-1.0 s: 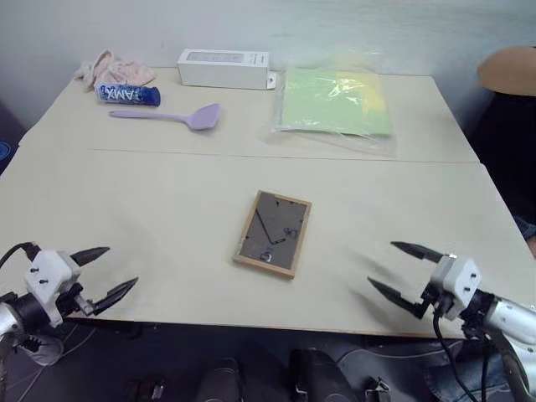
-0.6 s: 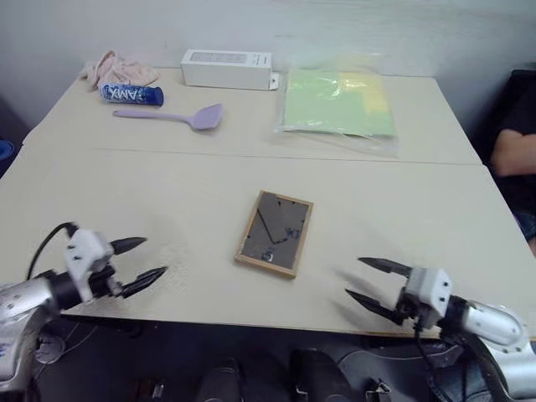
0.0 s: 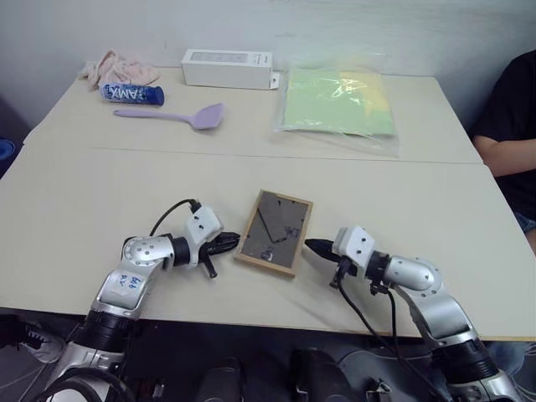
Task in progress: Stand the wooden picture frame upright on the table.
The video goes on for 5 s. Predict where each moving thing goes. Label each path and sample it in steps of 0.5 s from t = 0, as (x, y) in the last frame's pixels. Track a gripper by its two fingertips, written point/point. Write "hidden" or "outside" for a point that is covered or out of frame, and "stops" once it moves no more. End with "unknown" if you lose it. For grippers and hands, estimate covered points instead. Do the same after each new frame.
wooden picture frame: (274, 233) (274, 234) (280, 234) (279, 231) (271, 218) (273, 209) (276, 214) (265, 215) (271, 209) (277, 205) (310, 174)
left gripper: (240, 235)/(239, 241) (237, 247)/(240, 252) (245, 253)/(243, 255) (273, 251)/(267, 255) (268, 246)/(264, 251) (264, 245)/(260, 243) (268, 250)/(264, 249) (255, 247)/(251, 252) (237, 233)/(232, 238) (215, 220)/(209, 225) (198, 208)/(180, 187)
right gripper: (305, 240)/(305, 243) (306, 240)/(306, 243) (311, 255)/(312, 258) (308, 253)/(308, 256) (321, 236)/(317, 248) (292, 198)/(279, 232) (283, 214)/(268, 253) (324, 189)/(314, 237) (315, 189)/(308, 227) (307, 187)/(303, 213) (317, 193)/(301, 205)

